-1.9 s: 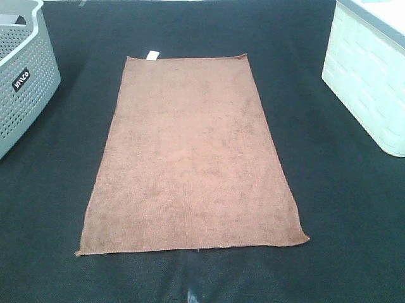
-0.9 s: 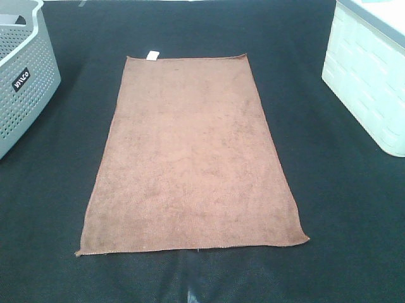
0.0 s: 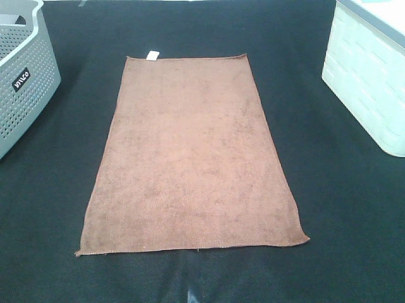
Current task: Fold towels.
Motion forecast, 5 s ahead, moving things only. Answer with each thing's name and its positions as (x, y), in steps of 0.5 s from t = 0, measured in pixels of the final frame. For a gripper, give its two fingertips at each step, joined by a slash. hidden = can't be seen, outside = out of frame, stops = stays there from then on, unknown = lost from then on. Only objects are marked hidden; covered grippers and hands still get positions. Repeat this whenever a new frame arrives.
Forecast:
left gripper: outside outside outside outside outside outside (67, 204)/(37, 227) (83, 217)/(55, 239) (94, 220)/(63, 242) (115, 220)/(85, 238) (112, 227)/(109, 233)
right gripper: outside outside outside outside outside outside (319, 195)/(367, 209) (284, 215)/(329, 227) (266, 219)/(308, 232) (260, 218)/(299, 229) (274, 224)/(278, 229)

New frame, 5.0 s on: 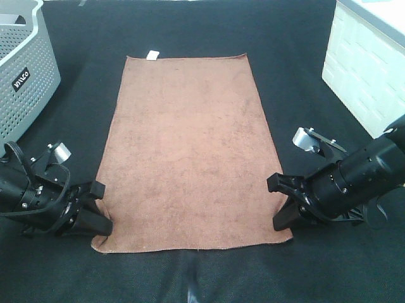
orange-brown towel: (190, 162) (189, 161) (190, 177) (189, 193) (189, 172) (189, 139) (188, 122) (188, 106) (188, 107) (189, 110) (189, 110)
left gripper: (112, 227)/(109, 233) (109, 223)/(106, 228) (92, 250)/(89, 256) (74, 275)/(70, 283) (85, 223)/(82, 229) (107, 135)/(104, 140) (116, 95)/(113, 100) (125, 56)/(122, 60) (132, 54)/(126, 59) (137, 65)/(126, 71) (139, 84)/(118, 89)
right gripper: (274, 224)/(278, 229) (275, 210)/(279, 214) (290, 244)/(294, 250) (302, 272)/(305, 279) (283, 209)/(286, 215) (256, 122)/(260, 127) (250, 88)/(254, 92) (244, 53)/(248, 57) (237, 57)/(243, 60) (234, 70)/(246, 73) (238, 85)/(262, 85)

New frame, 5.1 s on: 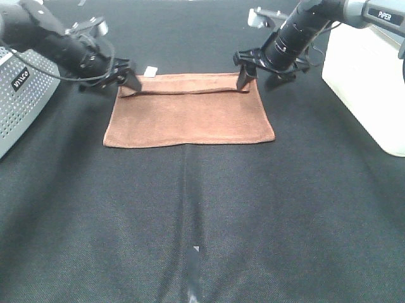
orange-brown towel: (189, 110) (189, 110) (189, 110) (189, 110) (189, 110) (189, 110) (189, 110) (188, 110) (187, 115) (185, 120) (185, 122)
left gripper: (140, 90)/(115, 93) (123, 89)/(92, 103) (120, 118)/(88, 132) (119, 114)/(86, 128) (129, 124)/(99, 138) (135, 126)/(106, 138) (123, 136)/(120, 137) (118, 130)/(115, 132) (112, 126)/(109, 127) (107, 121)/(103, 123) (107, 115)/(99, 119)
right gripper: (239, 88)/(266, 88) (246, 107)/(274, 110) (255, 102)/(279, 105) (255, 106)/(285, 108) (252, 111)/(283, 118) (250, 122)/(275, 131) (255, 130)/(259, 130) (258, 132)/(262, 132) (261, 129)/(265, 129) (264, 125)/(268, 126) (262, 119)/(270, 122)

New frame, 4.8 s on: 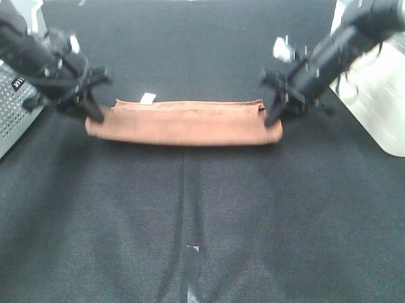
orange-brown towel: (185, 123) (185, 121) (185, 118) (185, 117) (185, 117) (186, 117) (168, 113) (158, 108) (173, 107) (190, 112) (192, 114)
left gripper: (103, 118)/(100, 121) (112, 110)/(97, 116) (120, 103)/(93, 112) (125, 102)/(94, 111) (126, 109)/(105, 115) (126, 117)/(119, 120) (103, 102)/(99, 105) (100, 79)/(96, 82) (147, 70)/(143, 72) (207, 76)/(192, 84) (211, 53)/(183, 67)
right gripper: (266, 122)/(270, 124) (256, 115)/(270, 120) (247, 107)/(271, 115) (243, 104)/(274, 114) (243, 103)/(276, 114) (243, 102)/(276, 113) (244, 99)/(277, 110) (245, 98)/(278, 109) (245, 98)/(279, 110) (245, 96)/(279, 108) (237, 85)/(271, 99)

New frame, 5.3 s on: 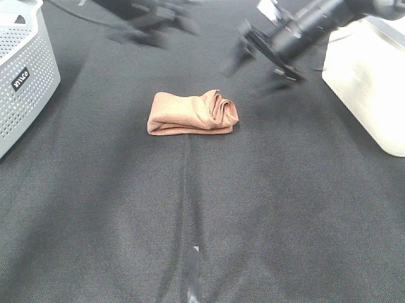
left gripper: (196, 33)/(166, 47) (163, 41)/(133, 52) (130, 49)/(101, 57) (124, 44)/(94, 53) (104, 30)/(69, 36) outside outside outside outside outside outside
right gripper: (228, 74)/(263, 92) (205, 84)/(235, 103) (182, 93)/(208, 114) (212, 88)/(237, 108) (237, 52)/(266, 69) outside outside outside outside outside outside

